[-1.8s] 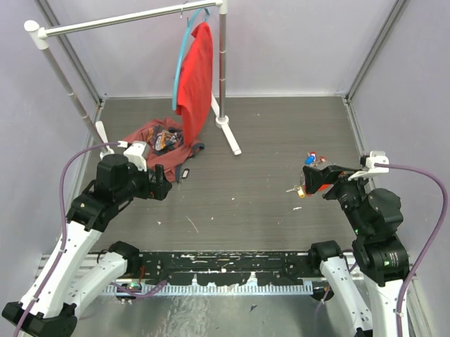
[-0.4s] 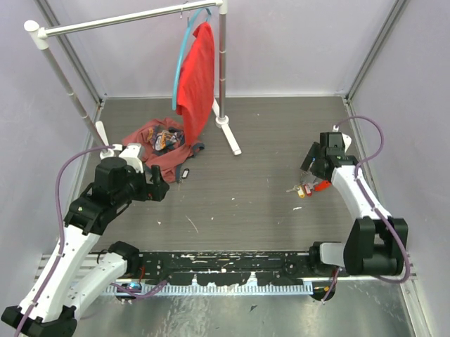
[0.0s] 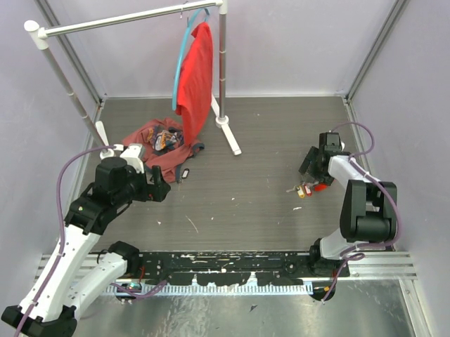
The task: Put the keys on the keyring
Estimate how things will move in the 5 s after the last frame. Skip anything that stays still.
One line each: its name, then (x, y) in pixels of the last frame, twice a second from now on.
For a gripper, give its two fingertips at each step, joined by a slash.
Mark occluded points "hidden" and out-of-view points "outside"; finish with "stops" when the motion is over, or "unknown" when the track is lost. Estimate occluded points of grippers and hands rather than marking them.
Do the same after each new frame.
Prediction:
red-handled metal keyring with keys: (311, 183) (314, 181) (307, 186) (296, 190) (289, 192) (289, 192) (289, 193) (271, 200) (270, 201) stops
robot's right gripper: (304, 174)/(320, 182) (303, 172)/(316, 178) (299, 175)/(311, 180) (265, 185)/(281, 189) (279, 175)/(301, 180) (273, 183)/(295, 188) (266, 186)/(287, 192) (244, 197)/(264, 202) (246, 187)/(267, 189) (244, 203)/(265, 202) (237, 210)/(257, 206)

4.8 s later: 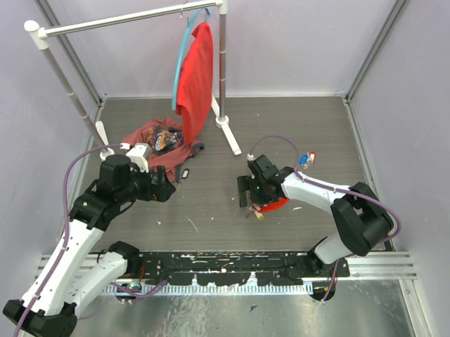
robot's left gripper: (152, 184)/(174, 187) (153, 184)/(175, 187) (163, 184)/(183, 186) (220, 200)/(233, 202) (235, 197)/(244, 192) (240, 203)/(248, 194) (244, 205)/(251, 195) (245, 204)/(250, 196) (246, 202)/(249, 197) stops
robot's right gripper: (242, 206)/(262, 203) (229, 212)/(248, 209) (245, 192)/(260, 191) (272, 186)/(285, 188) (274, 189)/(287, 192) stops

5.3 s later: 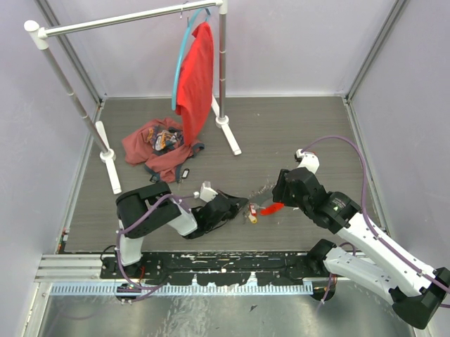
red-handled metal keyring with keys: (264, 202) (266, 201) (267, 200) (254, 198) (230, 197) (223, 201) (224, 206) (228, 196) (224, 187) (223, 191) (225, 192)
robot's left gripper: (246, 199)/(246, 199) (246, 198)/(246, 198) (256, 186)/(256, 186) (253, 183)/(253, 183) (241, 179)/(241, 179) (225, 183)/(225, 183) (223, 185)/(223, 185) (224, 176)/(224, 176) (223, 170)/(223, 170) stops
robot's right gripper: (275, 191)/(288, 193) (275, 192)/(289, 193) (277, 191)/(291, 193) (288, 185)/(301, 187) (277, 179)/(294, 178) (255, 183)/(264, 175) (243, 188)/(247, 177) (237, 185)/(241, 174) (233, 181)/(237, 171) (233, 180)/(238, 170) (228, 185)/(231, 176)

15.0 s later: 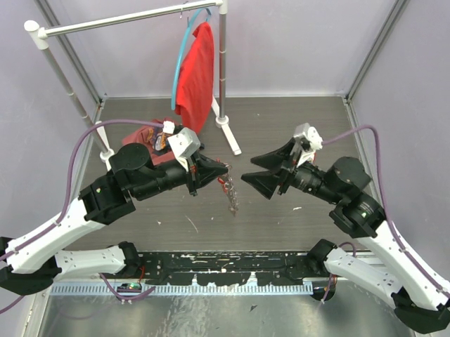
red-handled metal keyring with keys: (228, 187) (226, 190) (225, 188) (224, 186) (223, 185) (227, 183) (225, 188) (225, 195) (229, 192) (233, 186) (236, 182)
robot's left gripper: (228, 167)/(228, 167) (226, 170)/(226, 170) (224, 169)/(224, 169) (222, 163)/(222, 163) (222, 163)/(222, 163) (223, 162)/(223, 162) (223, 162)/(223, 162) (223, 165)/(223, 165) (210, 160)/(218, 170) (217, 171)/(226, 182) (211, 167)/(220, 180)
robot's right gripper: (243, 174)/(251, 159) (255, 163)/(271, 142) (255, 160)/(265, 148) (233, 186)/(241, 171) (221, 182)/(234, 167) (224, 173)/(228, 168) (228, 171)/(228, 171) (224, 177)/(224, 176) (232, 175)/(232, 175) (246, 158)/(247, 157) (244, 166)/(244, 166)

